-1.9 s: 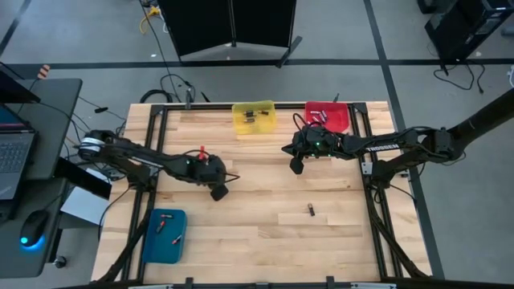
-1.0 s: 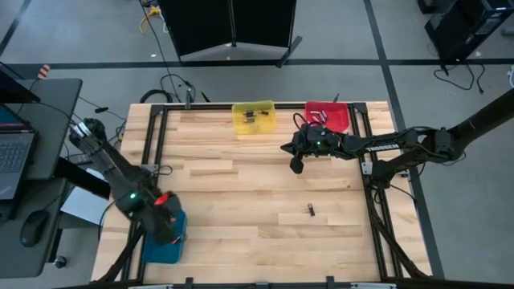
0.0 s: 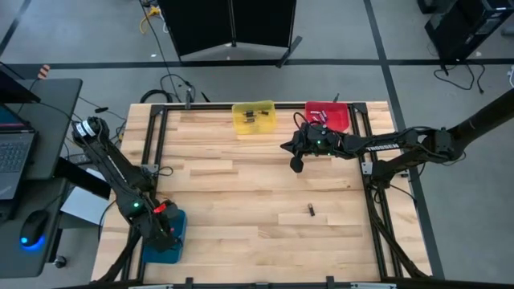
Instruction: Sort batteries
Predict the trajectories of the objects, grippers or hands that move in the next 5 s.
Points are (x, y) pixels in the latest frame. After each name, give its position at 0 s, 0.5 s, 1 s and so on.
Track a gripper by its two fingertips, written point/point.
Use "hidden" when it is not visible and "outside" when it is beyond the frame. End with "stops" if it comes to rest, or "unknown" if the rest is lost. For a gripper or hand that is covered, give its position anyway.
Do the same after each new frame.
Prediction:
robot's left gripper: (167, 232)/(168, 234) (166, 231)/(168, 235) (175, 226)/(175, 226) (218, 190)/(218, 190) (236, 181)/(236, 181) (237, 179)/(237, 179) stops
robot's right gripper: (281, 147)/(281, 146) (281, 147)/(281, 146) (281, 147)/(281, 146) (292, 152)/(292, 151) (337, 151)/(338, 151) (350, 144)/(350, 144) (348, 141)/(351, 138) (345, 139)/(345, 139) (337, 144)/(337, 144) (349, 142)/(349, 142) (353, 138)/(353, 138)

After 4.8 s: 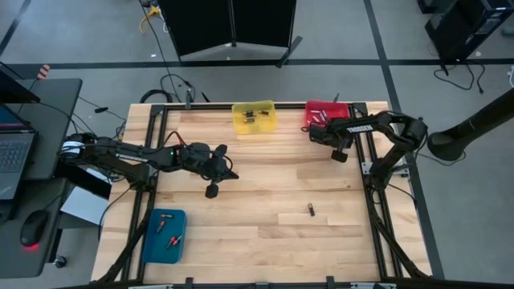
robot's right gripper: (350, 139)/(351, 139) (351, 141)/(351, 141) (344, 145)/(344, 144) (355, 138)/(355, 138) (353, 140)/(353, 140) (351, 142)/(351, 141) (354, 143)/(355, 143) (338, 155)/(338, 155) (326, 163)/(328, 161) stops

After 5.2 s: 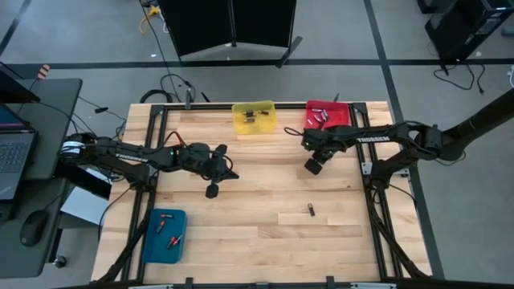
robot's right gripper: (318, 158)/(319, 157) (320, 120)/(321, 119) (321, 115)/(323, 114) (320, 117)/(324, 115) (315, 117)/(315, 117) (305, 170)/(305, 169) (310, 206)/(311, 206) (309, 212)/(314, 209) (308, 213)/(314, 210) (302, 197)/(304, 195) (272, 152)/(274, 150)

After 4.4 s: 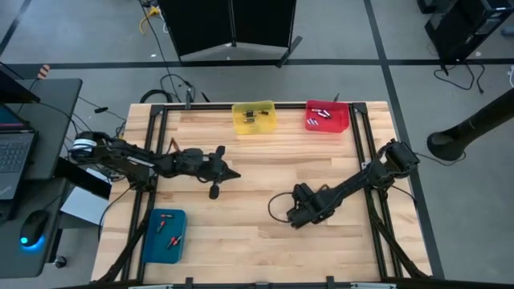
robot's right gripper: (305, 204)/(307, 203) (278, 160)/(279, 159) (267, 120)/(269, 118) (262, 113)/(263, 111) (264, 117)/(265, 116) (264, 118)/(265, 117) (261, 119)/(265, 114) (257, 114)/(257, 114) (255, 135)/(255, 135) (276, 155)/(276, 155) (299, 161)/(299, 161)

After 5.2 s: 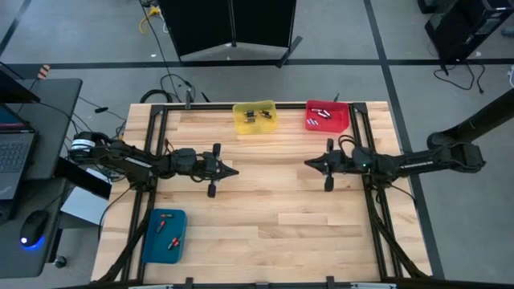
robot's left gripper: (239, 173)/(239, 173) (229, 170)/(229, 170) (216, 170)/(216, 171) (205, 166)/(205, 166) (202, 160)/(202, 161) (201, 158)/(201, 158) stops
robot's right gripper: (304, 162)/(304, 162) (310, 162)/(310, 162) (311, 161)/(311, 161) (316, 160)/(316, 160) (320, 157)/(320, 157) (321, 152)/(321, 152) (323, 146)/(323, 145) stops

